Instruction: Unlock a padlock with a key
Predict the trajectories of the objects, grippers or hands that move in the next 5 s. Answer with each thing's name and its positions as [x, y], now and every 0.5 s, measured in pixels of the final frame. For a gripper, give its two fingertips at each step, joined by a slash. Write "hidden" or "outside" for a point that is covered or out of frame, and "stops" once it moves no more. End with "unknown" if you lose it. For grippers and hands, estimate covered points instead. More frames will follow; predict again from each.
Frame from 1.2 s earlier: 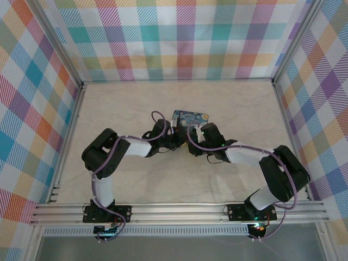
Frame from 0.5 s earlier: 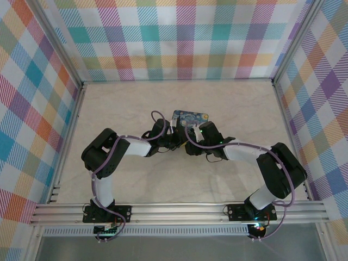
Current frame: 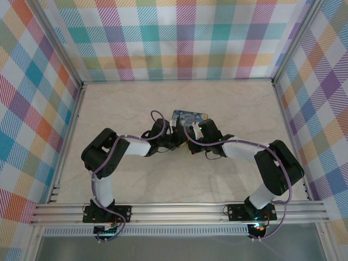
robot's left gripper: [189, 138]/[189, 138] [178, 142]/[182, 139] [164, 138]/[169, 134] [166, 129]/[171, 125] [167, 127]/[171, 125] [160, 132]/[166, 129] [156, 144]/[163, 140] [155, 149]/[162, 145] [157, 150]/[165, 147] stops
robot's right gripper: [189, 143]/[189, 143] [189, 148]/[189, 148] [189, 150]/[189, 150] [189, 150]/[189, 150] [189, 147]/[189, 147] [187, 147]/[188, 147] [186, 147]/[186, 147] [180, 147]/[181, 146] [187, 141]/[187, 141] [222, 137]/[222, 137] [229, 148]/[229, 148]

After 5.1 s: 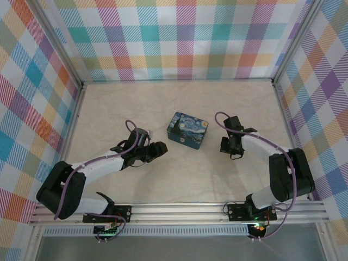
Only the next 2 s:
robot's left gripper: [159, 152]/[167, 148] [147, 143]/[163, 138] [108, 127]/[128, 125] [104, 132]/[122, 129] [106, 130]/[124, 127]
robot's right gripper: [228, 148]/[229, 148] [223, 134]/[243, 139] [236, 129]/[256, 130] [237, 124]/[256, 126] [233, 124]/[252, 125]

